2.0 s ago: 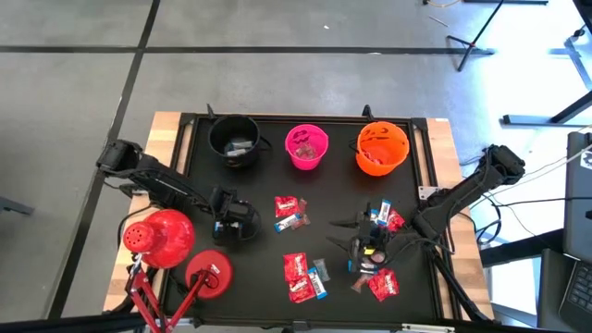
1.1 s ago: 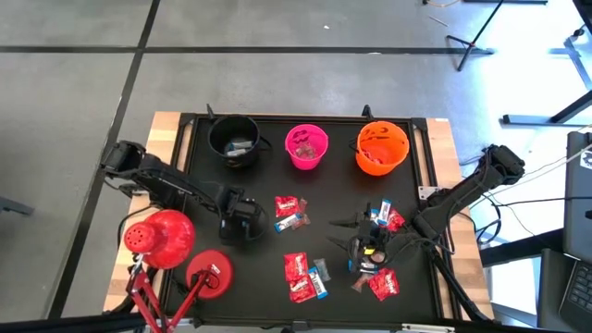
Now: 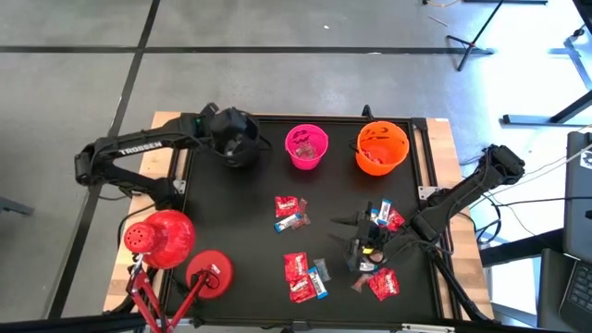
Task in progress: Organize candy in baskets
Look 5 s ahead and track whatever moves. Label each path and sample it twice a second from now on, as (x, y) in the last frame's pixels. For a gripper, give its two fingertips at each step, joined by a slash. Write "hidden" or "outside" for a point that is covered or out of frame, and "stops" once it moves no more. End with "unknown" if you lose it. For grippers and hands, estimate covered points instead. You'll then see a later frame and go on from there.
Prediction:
small clear candy packet: (300, 221) (300, 221) (300, 221) (300, 221) (300, 221) (299, 222) (299, 221) (308, 177) (311, 154) (308, 153) (306, 152)
left gripper: (237, 144)/(240, 148) (237, 142)/(244, 150) (247, 157)/(253, 168) (271, 185)/(271, 198) (281, 189)/(280, 204) (284, 189)/(284, 203) (285, 189)/(285, 203) (283, 181)/(284, 197) (282, 176)/(284, 192) (282, 173)/(285, 189) (281, 170)/(286, 187)
right gripper: (329, 220)/(327, 235) (329, 220)/(327, 234) (323, 212)/(321, 226) (307, 212)/(305, 227) (299, 215)/(297, 230) (296, 218)/(294, 229) (297, 219)/(296, 225) (311, 177)/(310, 181) (320, 157)/(318, 163) (322, 158)/(321, 167) (327, 165)/(326, 176)

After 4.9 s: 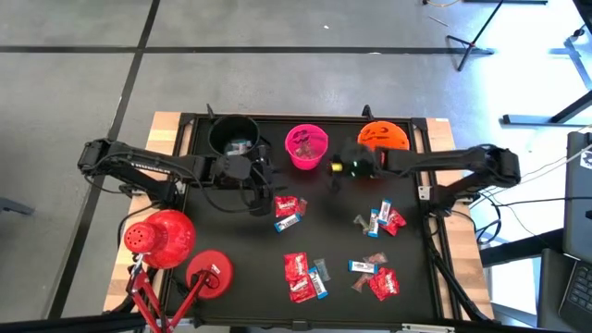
small clear candy packet: (362, 223) (362, 223) (362, 223) (356, 223) (349, 223) (337, 219) (317, 193) (308, 159) (303, 137) (303, 142) (303, 149)
left gripper: (281, 170)/(286, 187) (282, 170)/(286, 187) (282, 170)/(287, 187) (283, 171)/(287, 187) (283, 171)/(287, 187) (284, 172)/(287, 188) (281, 168)/(284, 184) (275, 160)/(278, 176) (268, 155)/(270, 171) (262, 152)/(266, 167) (268, 146)/(272, 160)
right gripper: (324, 159)/(323, 171) (342, 186)/(340, 198) (360, 214)/(356, 224) (358, 220)/(355, 228) (351, 221)/(349, 227) (340, 219)/(338, 223) (319, 194)/(318, 198) (311, 158)/(311, 162) (309, 137)/(308, 140) stops

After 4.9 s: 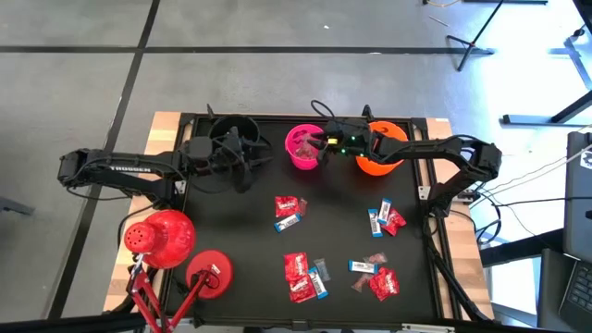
red candy in clear wrapper: (301, 207) (301, 207) (301, 207) (301, 207) (299, 207) (298, 206) (296, 205) (294, 183) (291, 160) (292, 141) (298, 137)
left gripper: (267, 145)/(272, 159) (269, 149)/(273, 164) (269, 159)/(273, 173) (270, 160)/(273, 174) (271, 168)/(273, 182) (271, 177)/(273, 191) (272, 185)/(273, 199) stops
right gripper: (310, 134)/(306, 142) (310, 135)/(304, 144) (306, 179)/(302, 191) (301, 198)/(301, 213) (300, 199)/(300, 211) (300, 201)/(300, 208) (300, 203)/(300, 206) (297, 179)/(297, 183) (294, 155)/(294, 159) (295, 137)/(295, 140) (301, 132)/(301, 136)

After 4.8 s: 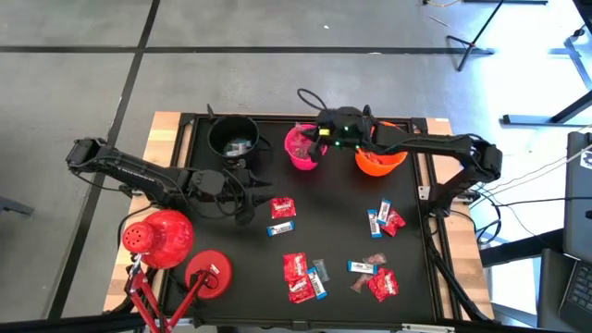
red candy in clear wrapper: (297, 134) (300, 142) (303, 148) stops
red candy bag: (283, 207) (283, 207) (283, 207) (283, 207) (283, 207) (283, 206) (288, 200) (308, 182) (327, 164) (362, 144) (383, 140)
right gripper: (300, 131)/(300, 134) (303, 133)/(303, 139) (300, 146)/(299, 158) (287, 188)/(289, 202) (279, 198)/(282, 212) (280, 201)/(282, 209) (287, 198)/(288, 203) (308, 181)/(308, 186) (330, 165)/(329, 169) (366, 148)/(364, 152) (384, 141)/(381, 145)

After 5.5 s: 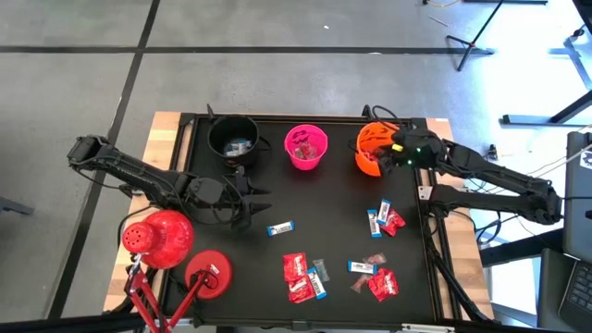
red candy bag: (393, 221) (393, 221) (393, 221) hidden hidden hidden (379, 216) hidden hidden hidden hidden
orange pumpkin bucket: (382, 148) (382, 148) (382, 148) (382, 148) (382, 148) (382, 148) (382, 147) (381, 142) (383, 136) stops
right gripper: (378, 146)/(371, 154) (378, 192)/(376, 205) (380, 211)/(380, 225) (382, 213)/(385, 227) (383, 216)/(386, 225) (383, 218)/(384, 222) (377, 209)/(378, 213) (372, 178)/(372, 183) (371, 154)/(371, 159) (372, 149)/(372, 154) (374, 146)/(373, 151)

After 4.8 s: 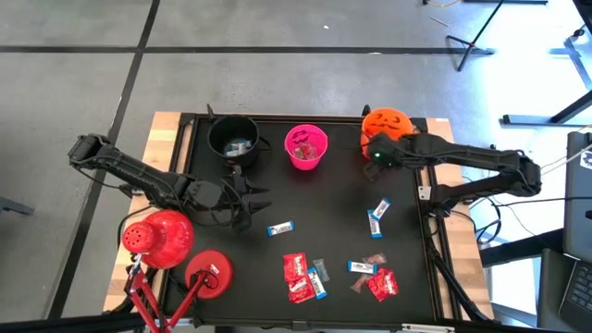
orange pumpkin bucket: (387, 134) (387, 135) (387, 135) (385, 139) (382, 145) (381, 147) (380, 148) (381, 147) (381, 147) (382, 152) (382, 152)

